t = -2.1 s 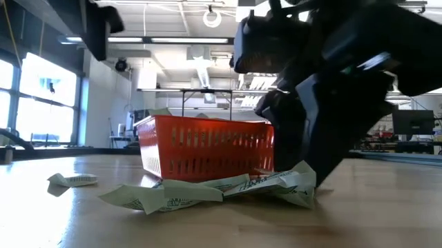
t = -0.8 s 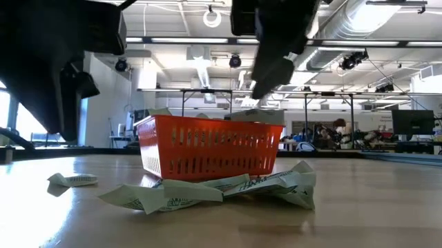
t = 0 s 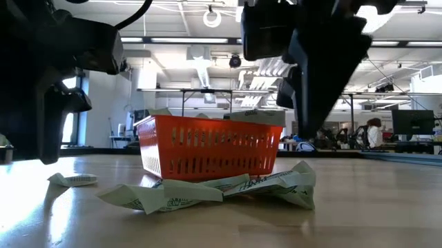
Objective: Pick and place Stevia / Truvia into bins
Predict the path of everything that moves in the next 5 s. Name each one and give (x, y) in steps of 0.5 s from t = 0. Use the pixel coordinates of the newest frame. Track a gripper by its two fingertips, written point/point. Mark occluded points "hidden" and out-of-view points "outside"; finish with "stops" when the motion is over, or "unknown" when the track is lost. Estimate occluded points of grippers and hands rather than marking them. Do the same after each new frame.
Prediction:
red plastic basket: (209, 147) (201, 147) (201, 147) (201, 147) (199, 147) (198, 147) (198, 147) (198, 147) (199, 147) stops
flat pale sweetener packet: (256, 117) (222, 109) (221, 118) hidden hidden hidden hidden hidden hidden hidden hidden
robot's left gripper: (48, 163)/(28, 158) (38, 167)/(17, 164) (40, 167)/(17, 165) (46, 165)/(27, 163) (47, 165)/(29, 162) (49, 165)/(31, 162) (50, 164)/(34, 161) (56, 163)/(42, 160) (56, 163)/(43, 159) (55, 163)/(42, 160) (75, 157)/(52, 158)
robot's right gripper: (315, 128)/(307, 140) (233, 108)/(234, 111) (217, 126)/(218, 127) (221, 94)/(223, 98) (208, 119)/(210, 122) (187, 110)/(186, 111) (185, 117)/(185, 117) (212, 131)/(212, 131) (192, 112)/(192, 112) (194, 108)/(194, 109) (260, 101)/(254, 104)

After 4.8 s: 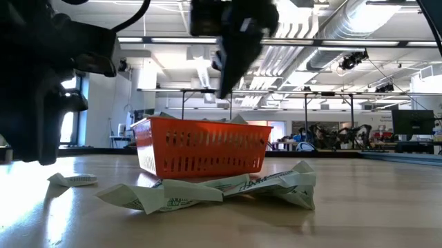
small white sweetener packet: (73, 180) (85, 177) (98, 171) (125, 102) (174, 96) (195, 118) (192, 118) stops
robot's left gripper: (47, 165)/(29, 161) (86, 154)/(34, 156) (98, 195)/(54, 200) outside (188, 99)/(190, 95) (160, 87)/(167, 80) (161, 136)/(155, 139) (170, 142)/(163, 147) (166, 167)/(152, 171) (160, 146)/(160, 146) (199, 96)/(198, 86)
robot's right gripper: (219, 98)/(218, 99) (324, 117)/(304, 119) (376, 122)/(354, 125) (357, 100)/(344, 102) (362, 131)/(348, 131) (307, 101)/(306, 106) (290, 94)/(293, 99) (278, 98)/(288, 102) (276, 98)/(287, 102) (282, 100)/(292, 105) (283, 97)/(288, 102)

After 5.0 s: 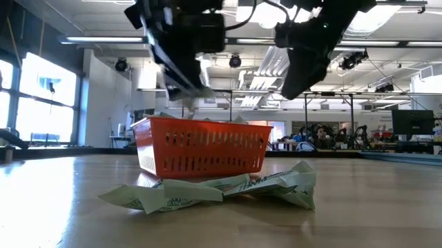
crumpled white sweetener packet: hidden hidden hidden hidden hidden (208, 97) (200, 119) (202, 122) (202, 122) (202, 122) hidden
robot's left gripper: (199, 96)/(198, 86) (147, 80)/(151, 66) (105, 97)/(110, 92) (126, 101)/(134, 95) (151, 91)/(160, 80) (160, 90)/(170, 82) (179, 108)/(185, 104) (188, 160)/(189, 163) (186, 163)/(186, 163) (187, 74)/(187, 72) (160, 91)/(168, 47)
robot's right gripper: (283, 97)/(288, 102) (239, 118)/(247, 122) (218, 163)/(221, 161) (210, 164)/(212, 163) (209, 110)/(209, 111) (216, 85)/(214, 91) (249, 66)/(246, 72) (272, 53)/(276, 56) (284, 62)/(287, 62) (310, 106)/(314, 110) (320, 106)/(295, 111)

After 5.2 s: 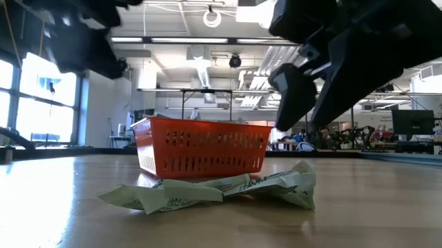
crumpled green stevia packet: (272, 185) (268, 187) (264, 190) (308, 199) (323, 201) (320, 198) (287, 133) (226, 71) (208, 118) (215, 119) (215, 119)
robot's left gripper: (119, 76)/(116, 21) outside outside outside outside outside outside outside (148, 149)/(136, 136) (173, 178)/(185, 177) (120, 215)/(119, 219)
robot's right gripper: (316, 123)/(281, 129) (285, 169)/(242, 162) (265, 208)/(257, 203) (310, 97)/(310, 98) (406, 171)/(320, 162) outside/(289, 208) (313, 184)/(310, 183) (203, 62)/(209, 75) (287, 66)/(287, 77) (306, 69)/(314, 74) (306, 71)/(316, 74)

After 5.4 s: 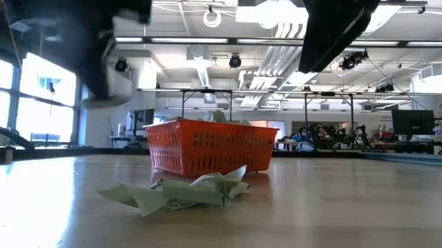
crumpled green stevia packet: (219, 183) (219, 183) (219, 183) (193, 181) (178, 180) (185, 180) (222, 179) (226, 133) (200, 63) hidden hidden
folded green stevia packet: (161, 197) (161, 197) (161, 197) (146, 191) (137, 188) (139, 188) (150, 189) (156, 190) (148, 188) (126, 184) (105, 180)
pale green sweetener packet: (105, 102) (200, 122) (188, 118) (180, 121) (176, 123) stops
robot's left gripper: (100, 111)/(100, 112) (205, 120)/(210, 119) (106, 31)/outside outside outside outside outside outside (9, 33)/outside (145, 137)/(94, 123) (158, 220)/(119, 243)
robot's right gripper: (304, 71)/(314, 72) (316, 46)/(313, 66) (231, 94)/(222, 105) (237, 208)/(213, 192) (146, 40)/(146, 41) (186, 106)/(161, 100) (221, 190)/(203, 181) (271, 80)/(270, 80) (216, 87)/(223, 91) (330, 54)/(316, 58) (414, 11)/(397, 29)

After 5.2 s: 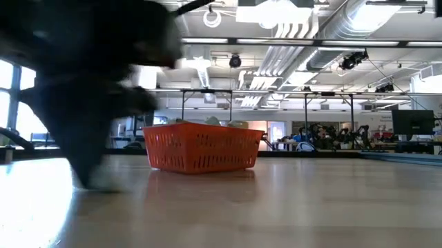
folded green stevia packet: (97, 178) (190, 128) (212, 120) (213, 121) (219, 122) (227, 124) stops
robot's left gripper: (85, 198)/(84, 199) (199, 58)/(201, 55) (142, 47)/(147, 15) (69, 13)/outside (66, 16)/(81, 2) (61, 19)/(73, 6) outside outside (135, 34)/(130, 16) (114, 102)/(109, 90) (113, 38)/(104, 20)
robot's right gripper: outside/(441, 19) (432, 30)/(402, 38) (381, 94)/(369, 80) (247, 104)/(264, 111) (210, 129)/(220, 132) (214, 91)/(222, 94) outside outside outside/(354, 21) (357, 59)/(350, 77) (355, 49)/(347, 66)

